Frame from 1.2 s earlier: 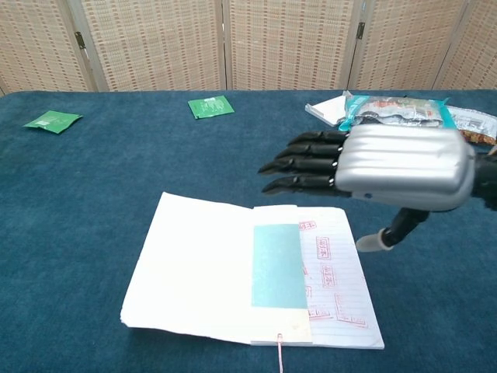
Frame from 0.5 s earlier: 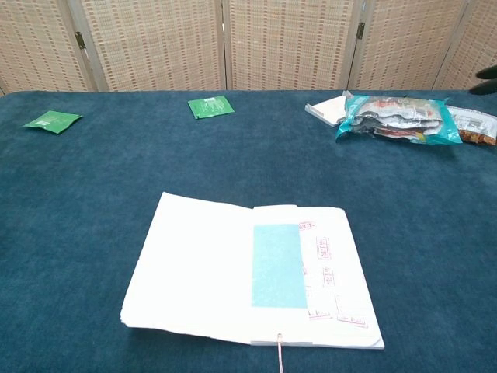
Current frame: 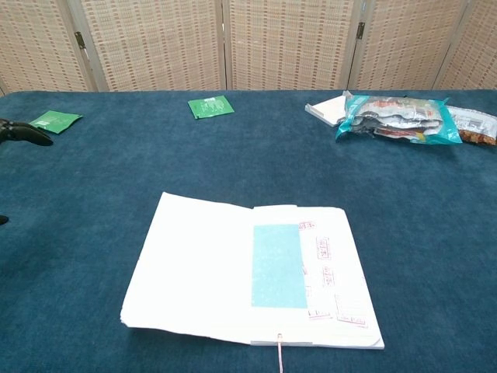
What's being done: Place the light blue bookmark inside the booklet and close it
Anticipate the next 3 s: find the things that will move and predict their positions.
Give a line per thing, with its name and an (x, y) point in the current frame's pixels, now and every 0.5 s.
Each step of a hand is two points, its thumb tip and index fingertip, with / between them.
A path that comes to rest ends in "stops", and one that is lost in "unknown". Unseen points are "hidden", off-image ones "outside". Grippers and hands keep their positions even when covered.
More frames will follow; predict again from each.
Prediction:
white booklet with yellow spine: (250, 274) (250, 274) (250, 274) (257, 270) (292, 269) (315, 272) (317, 274)
left robot hand: (8, 219)/(52, 143) (79, 238)/(127, 167) (135, 256)/(178, 187) (169, 249)/(218, 170) (237, 211)/(278, 113) (324, 240)/(363, 135) (306, 240)/(344, 143)

